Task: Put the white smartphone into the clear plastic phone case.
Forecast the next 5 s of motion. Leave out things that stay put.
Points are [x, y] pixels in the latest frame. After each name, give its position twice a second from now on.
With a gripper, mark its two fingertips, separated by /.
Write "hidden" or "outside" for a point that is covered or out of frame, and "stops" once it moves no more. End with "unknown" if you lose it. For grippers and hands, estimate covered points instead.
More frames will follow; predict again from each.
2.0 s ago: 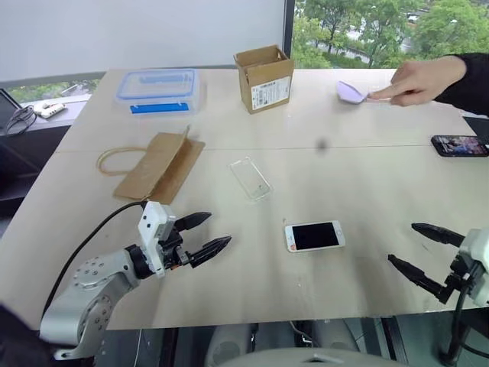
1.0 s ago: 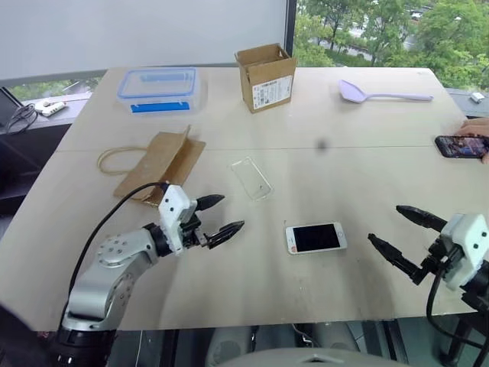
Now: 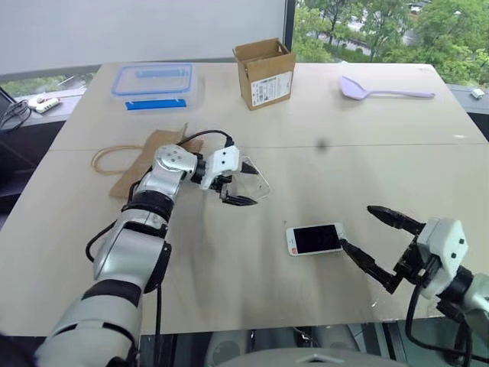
clear plastic phone case: [251, 179] [251, 179] [251, 179] [251, 179] [251, 179] [251, 179] [251, 179] [251, 179] [245, 178] [261, 190] [281, 195]
left gripper: [258, 173]/[258, 203] [265, 161]/[273, 188] [255, 165]/[265, 192] [244, 171]/[257, 197] [241, 180]/[255, 206] [243, 182]/[253, 209] [248, 177]/[251, 206] [253, 173]/[249, 204] [249, 185]/[249, 194] [272, 197]/[272, 202] [295, 201]/[297, 212]
right gripper: [368, 208]/[341, 241] [370, 196]/[338, 223] [366, 196]/[336, 223] [360, 200]/[333, 226] [357, 196]/[331, 224] [354, 200]/[329, 229] [354, 207]/[328, 237] [353, 213]/[327, 245] [356, 219]/[327, 249] [357, 213]/[328, 241] [343, 214]/[326, 247]

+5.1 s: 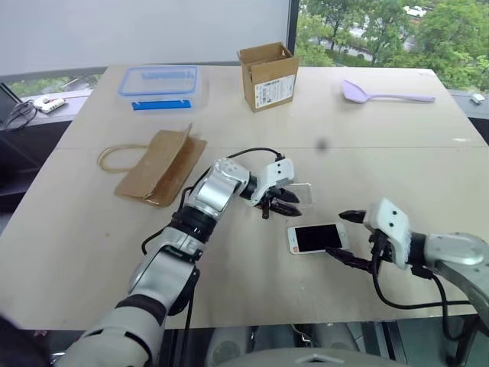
white smartphone: [316, 237] [318, 237] [320, 238] [309, 206] [301, 194] [296, 200] [290, 204] [289, 205] [288, 206] [292, 213] [292, 213]
clear plastic phone case: [285, 196] [285, 196] [285, 196] [285, 196] [285, 199] [285, 204] [284, 209] [283, 210] [281, 211] stops
left gripper: [300, 201]/[302, 214] [272, 199]/[280, 225] [238, 202]/[252, 232] [234, 201]/[250, 233] [235, 200]/[252, 232] [234, 203]/[252, 233] [233, 204]/[251, 234] [233, 205]/[252, 234] [233, 206]/[252, 234] [232, 208]/[252, 236] [233, 210]/[252, 238]
right gripper: [339, 215]/[325, 248] [330, 219]/[323, 251] [326, 223]/[323, 253] [316, 194]/[313, 221] [307, 180]/[306, 207] [303, 184]/[303, 213] [296, 182]/[299, 214] [292, 184]/[294, 203] [287, 186]/[288, 192] [289, 197]/[289, 200] [293, 215]/[294, 218]

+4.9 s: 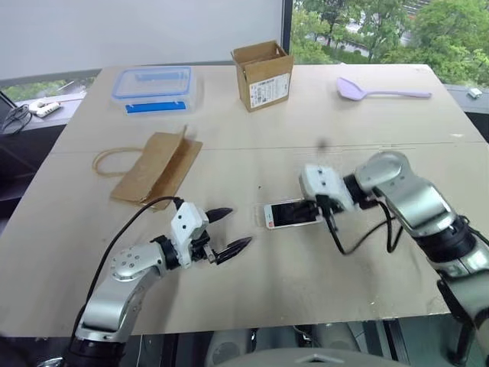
left gripper: [233, 209]/[252, 238] [232, 210]/[251, 239] [231, 213]/[250, 242] [231, 213]/[251, 241] [231, 213]/[250, 241] [234, 209]/[252, 237] [238, 202]/[257, 228] [247, 195]/[262, 224] [248, 200]/[261, 230] [239, 209]/[252, 238] [240, 211]/[254, 240]
right gripper: [294, 210]/[294, 214] [290, 232]/[291, 236] [274, 226]/[275, 229] [267, 210]/[267, 214] [263, 204]/[264, 207] [267, 204]/[268, 207] [270, 206]/[270, 209] [271, 208]/[272, 211] [269, 211]/[270, 214] [262, 209]/[262, 213] [277, 200]/[277, 203]

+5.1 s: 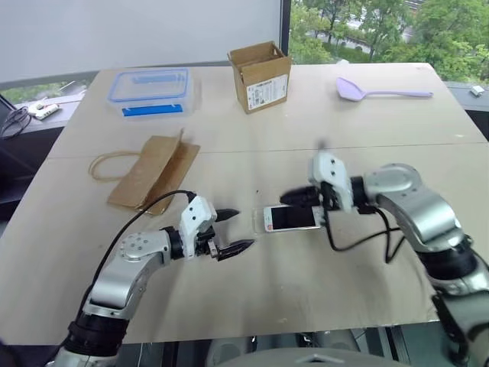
white smartphone: [293, 217] [292, 215] [290, 212] [290, 212] [290, 213] [291, 214] [292, 213] [294, 212] [292, 212] [279, 214] [280, 209]
left gripper: [240, 212]/[254, 241] [241, 215]/[256, 243] [241, 217]/[257, 246] [241, 217]/[256, 246] [239, 218]/[255, 247] [238, 218]/[254, 246] [243, 217]/[252, 235] [247, 216]/[250, 224] [250, 215]/[250, 218] [249, 215]/[249, 218] [259, 190]/[259, 193]
right gripper: [280, 198]/[280, 201] [289, 224]/[289, 228] [289, 231]/[289, 234] [275, 217]/[276, 221] [272, 216]/[272, 220] [273, 215]/[274, 219] [294, 211]/[294, 214] [315, 207]/[315, 210] [321, 206]/[321, 209] [307, 209]/[307, 212] [311, 207]/[311, 210]

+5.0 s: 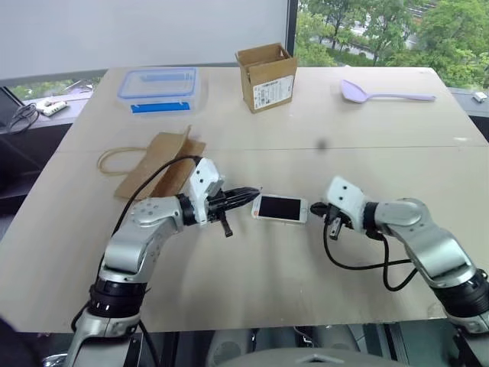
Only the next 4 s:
left gripper: [259, 190]/[259, 193] [266, 209]/[266, 212] [267, 208]/[267, 211] [266, 210]/[266, 213] [265, 214]/[265, 217] [268, 211]/[268, 214] [269, 211]/[269, 214] [260, 205]/[265, 213] [247, 195]/[259, 211]
right gripper: [311, 207]/[311, 210] [313, 198]/[313, 201] [302, 202]/[302, 205] [302, 205]/[302, 208] [303, 214]/[303, 217] [297, 220]/[297, 223] [295, 221]/[295, 224] [318, 215]/[312, 225] [350, 208]/[335, 228]

